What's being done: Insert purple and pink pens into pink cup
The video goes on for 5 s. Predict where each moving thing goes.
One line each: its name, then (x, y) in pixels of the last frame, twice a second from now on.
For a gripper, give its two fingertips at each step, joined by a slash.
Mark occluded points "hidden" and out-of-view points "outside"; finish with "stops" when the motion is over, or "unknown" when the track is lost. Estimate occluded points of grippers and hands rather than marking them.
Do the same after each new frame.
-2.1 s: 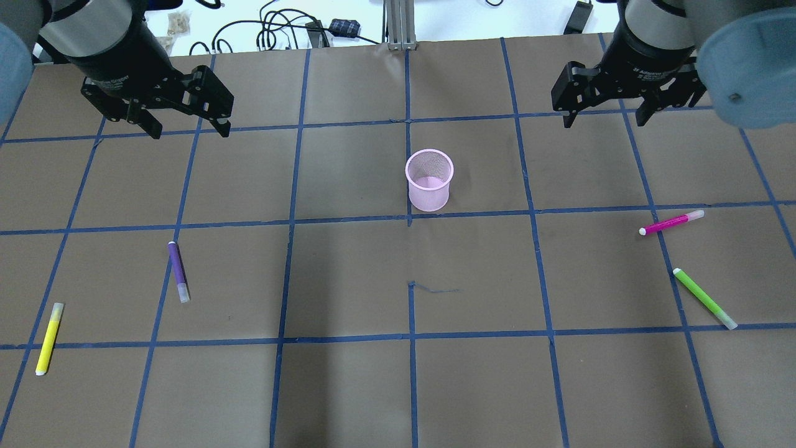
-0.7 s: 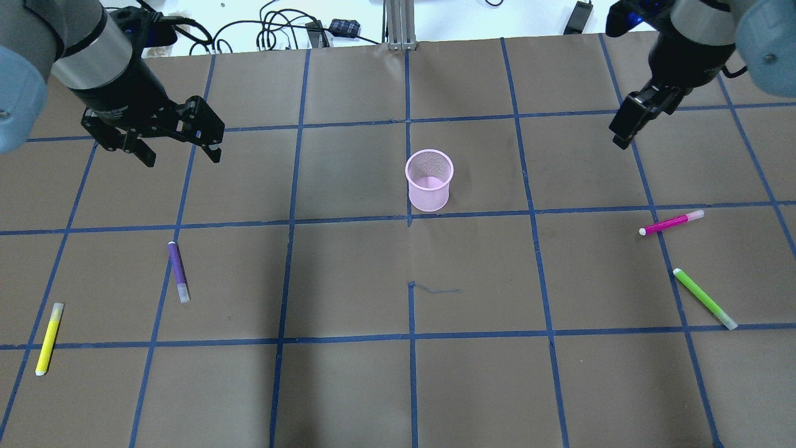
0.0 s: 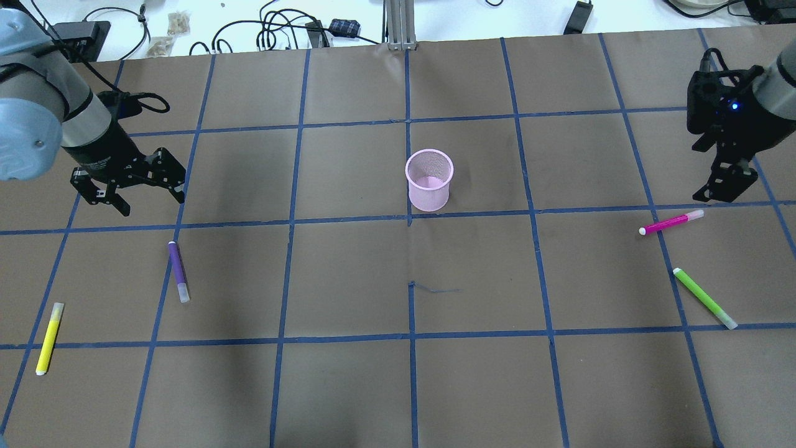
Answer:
pink pen: (672, 223) (672, 223) (672, 223) hidden hidden hidden (617, 158) (522, 118) (468, 115) (446, 130) (434, 134)
purple pen: (178, 271) (178, 271) (178, 271) (178, 271) (178, 271) (178, 271) (178, 271) (179, 271) (177, 272) (172, 258) (171, 235)
robot's left gripper: (132, 216)/(181, 205) (134, 229)/(179, 218) (138, 239)/(181, 228) (145, 249)/(187, 238) (156, 255)/(191, 245) (160, 256)/(191, 248) (169, 256)/(186, 251) (172, 257)/(185, 253) (174, 255)/(182, 252) (169, 237)/(177, 235) (162, 210)/(170, 209)
robot's right gripper: (698, 203)/(694, 157) (668, 239)/(654, 195) (654, 248)/(638, 207) (649, 244)/(639, 216) (646, 234)/(643, 224) (641, 206)/(638, 196) (590, 156)/(588, 145) (501, 105)/(501, 93) (455, 97)/(457, 86) (437, 111)/(439, 101) (424, 120)/(425, 110)

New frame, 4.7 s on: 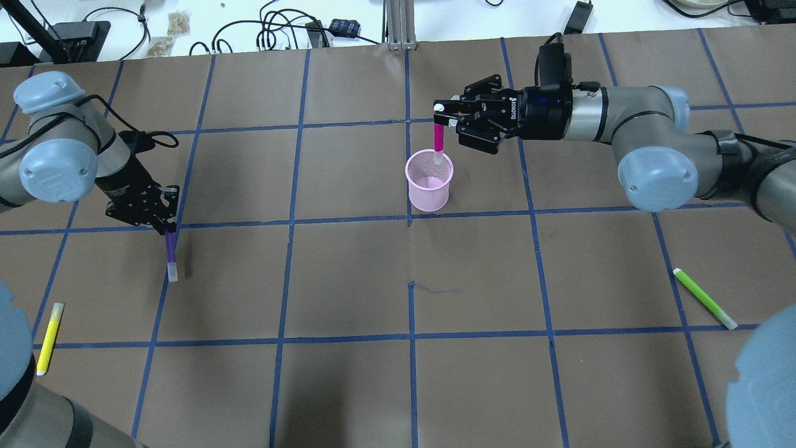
pink pen: (438, 134) (431, 134) (425, 168) (424, 175) stops
purple pen: (169, 251) (173, 224) (181, 203) (214, 170) (295, 131) (353, 123) (394, 128) (414, 140) (422, 152) hidden hidden
robot's left gripper: (163, 226)/(171, 224) (168, 200)/(176, 199) (178, 176)/(187, 175) (204, 141)/(214, 140) (288, 93)/(298, 92) (363, 88)/(373, 88) (396, 91)/(406, 91) (414, 104)/(423, 103) (415, 125)/(425, 125) (415, 132)/(424, 132) (405, 130)/(432, 130)
robot's right gripper: (427, 120)/(428, 110) (424, 115)/(425, 106) (426, 117)/(430, 89) (465, 86)/(484, 55) (550, 96)/(582, 64) (554, 103)/(611, 80) (539, 124)/(607, 117) (533, 100)/(600, 98) stops

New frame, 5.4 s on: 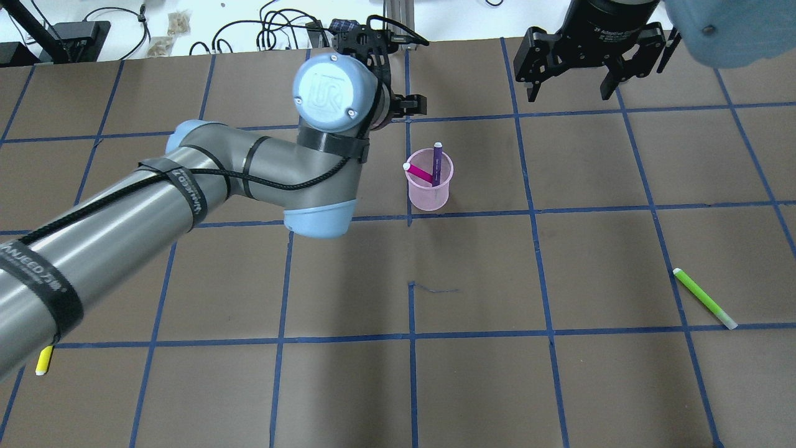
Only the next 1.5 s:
robot's left gripper: (360, 110)/(409, 109) (265, 109)/(317, 106) (187, 120)/(249, 119) (169, 126)/(234, 125)

